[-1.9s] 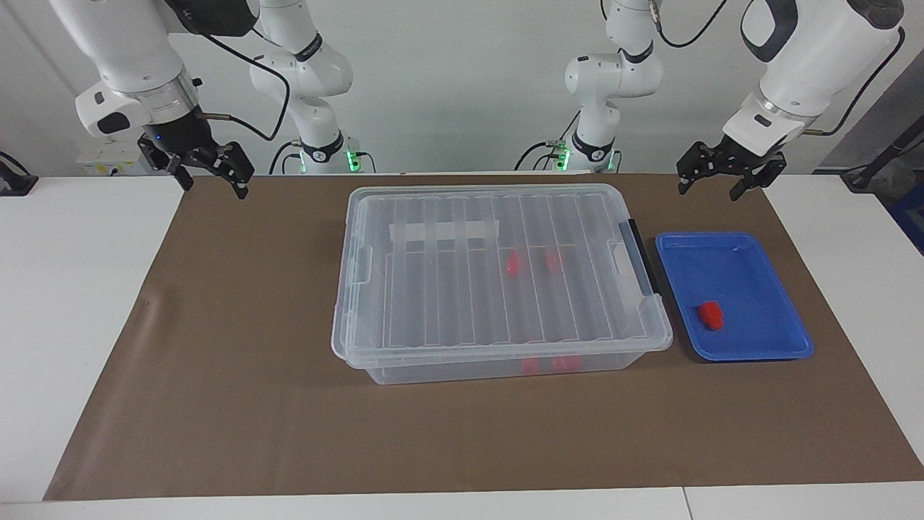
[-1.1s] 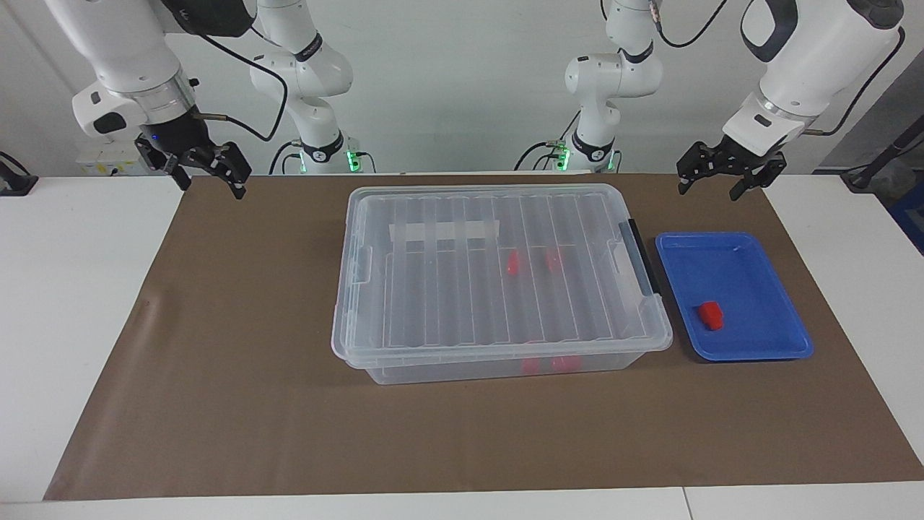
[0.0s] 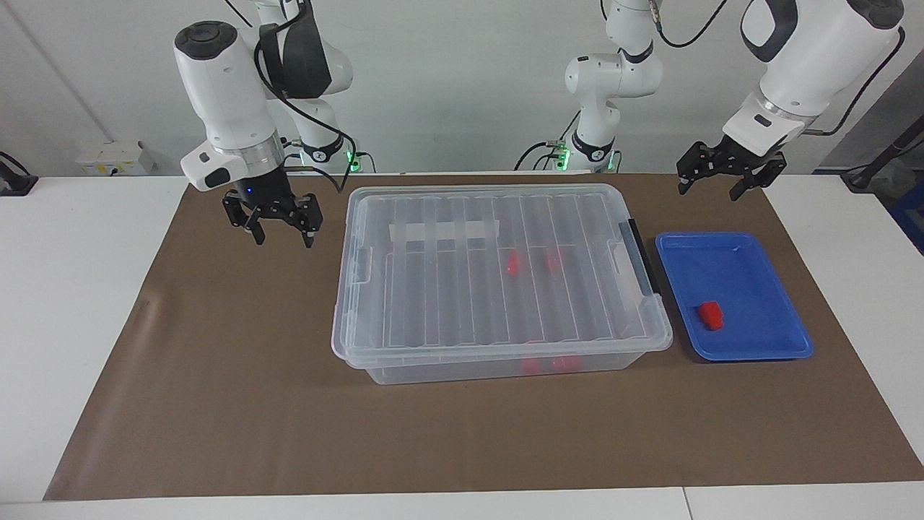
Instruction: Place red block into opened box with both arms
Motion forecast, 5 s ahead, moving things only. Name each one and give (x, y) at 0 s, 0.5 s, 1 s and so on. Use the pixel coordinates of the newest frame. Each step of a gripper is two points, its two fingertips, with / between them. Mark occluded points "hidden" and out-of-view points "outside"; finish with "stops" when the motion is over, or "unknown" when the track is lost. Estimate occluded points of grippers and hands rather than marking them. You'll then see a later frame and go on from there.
clear plastic box lid: (495, 270) (495, 270) (495, 270) (493, 270) (464, 271) (417, 272) (395, 273) (381, 273) stops
robot's left gripper: (685, 190)/(733, 196) (694, 190)/(741, 195) (717, 206)/(762, 204) (738, 235)/(781, 230) (737, 270)/(775, 263) (725, 293)/(762, 285) (714, 311)/(749, 304) (708, 319)/(743, 311) (706, 319)/(742, 312) (704, 319)/(731, 314) (709, 319)/(722, 317)
robot's right gripper: (263, 241)/(308, 244) (295, 264)/(337, 267) (313, 276)/(354, 277) (311, 276)/(348, 278) (282, 276)/(319, 277) (231, 275)/(270, 276) (210, 272)/(249, 274) (196, 271)/(235, 273) (190, 270)/(233, 272) (202, 251)/(250, 254) (190, 216)/(241, 219)

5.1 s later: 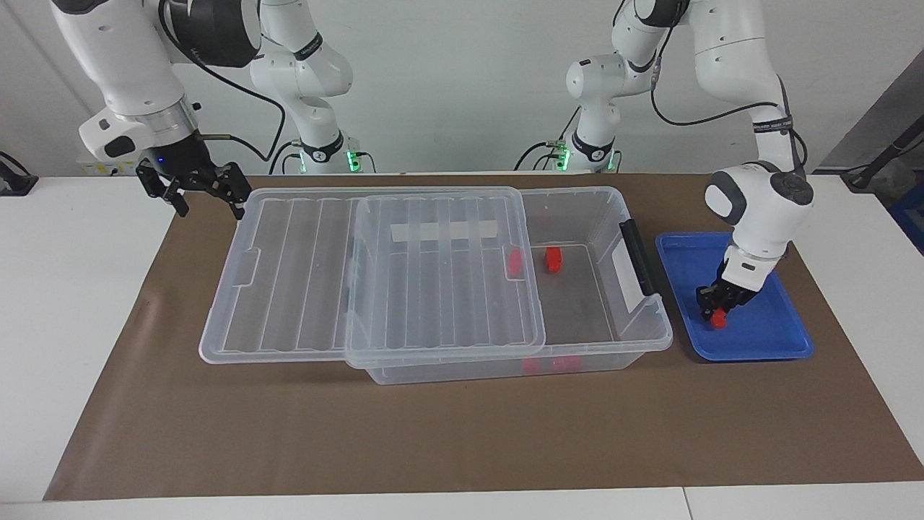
red block: (716, 316) (715, 300) (650, 293) (604, 292) (598, 297) (598, 301) (582, 311) (580, 320) stops
robot's left gripper: (709, 319)/(722, 316) (733, 294)/(748, 292) (630, 291)/(644, 286) (591, 294)/(605, 290) (589, 300)/(602, 296) (588, 304)/(602, 301) (572, 315)/(586, 311) (572, 324)/(585, 320) (571, 327)/(584, 324) (568, 328)/(591, 322) (563, 327)/(599, 317)
robot's right gripper: (187, 213)/(239, 216) (187, 202)/(241, 207) (199, 191)/(252, 195) stops

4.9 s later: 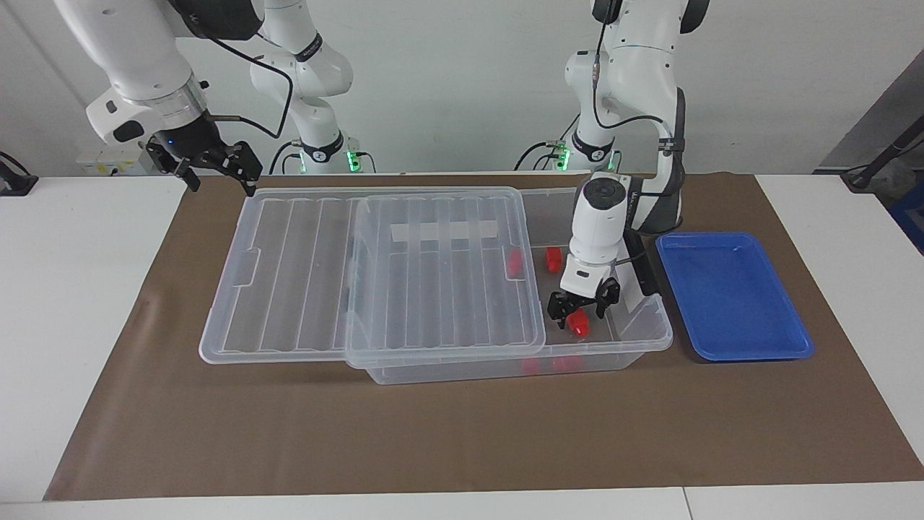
clear plastic box lid: (377, 273) (377, 273) (377, 273) (377, 273) (377, 273) (378, 273) (411, 272) (452, 271) (478, 270) (488, 270) (492, 270)
robot's left gripper: (563, 327)/(598, 317) (569, 323)/(605, 312) (578, 307)/(617, 295) (601, 280)/(643, 268) (696, 245)/(742, 238) (694, 239)/(742, 235) (705, 221)/(751, 216) (705, 211)/(751, 208) (696, 188)/(745, 187) (696, 180)/(744, 179) (696, 175)/(744, 174)
robot's right gripper: (198, 187)/(250, 192) (184, 201)/(232, 207) (173, 235)/(209, 240) (189, 272)/(190, 272) (199, 283)/(200, 283) (220, 280)/(220, 280) (257, 275)/(257, 275) (298, 271)/(299, 271) (324, 266)/(324, 266) (331, 264)/(332, 264) (337, 263)/(338, 262)

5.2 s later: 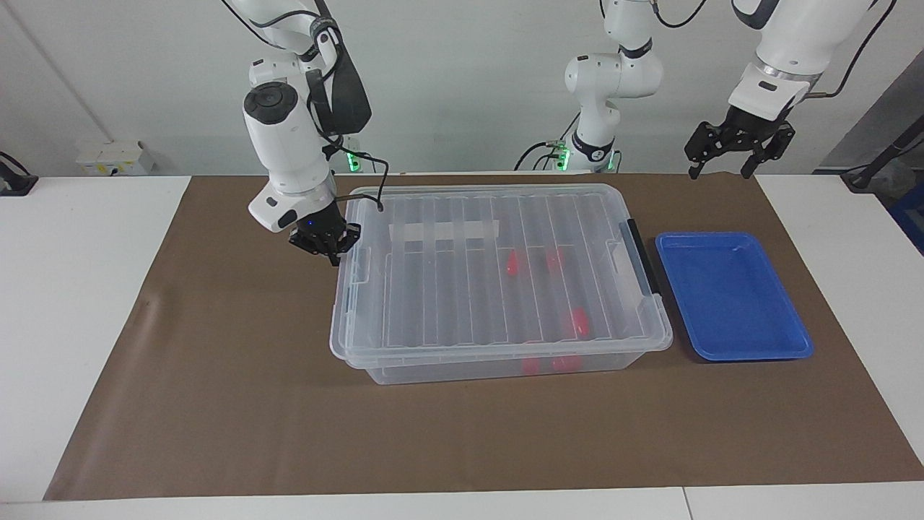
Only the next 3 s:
robot's right gripper: (336, 263)/(336, 263) (291, 259)/(302, 259) (213, 229)/(258, 235) (183, 196)/(231, 204) (190, 185)/(239, 193) stops

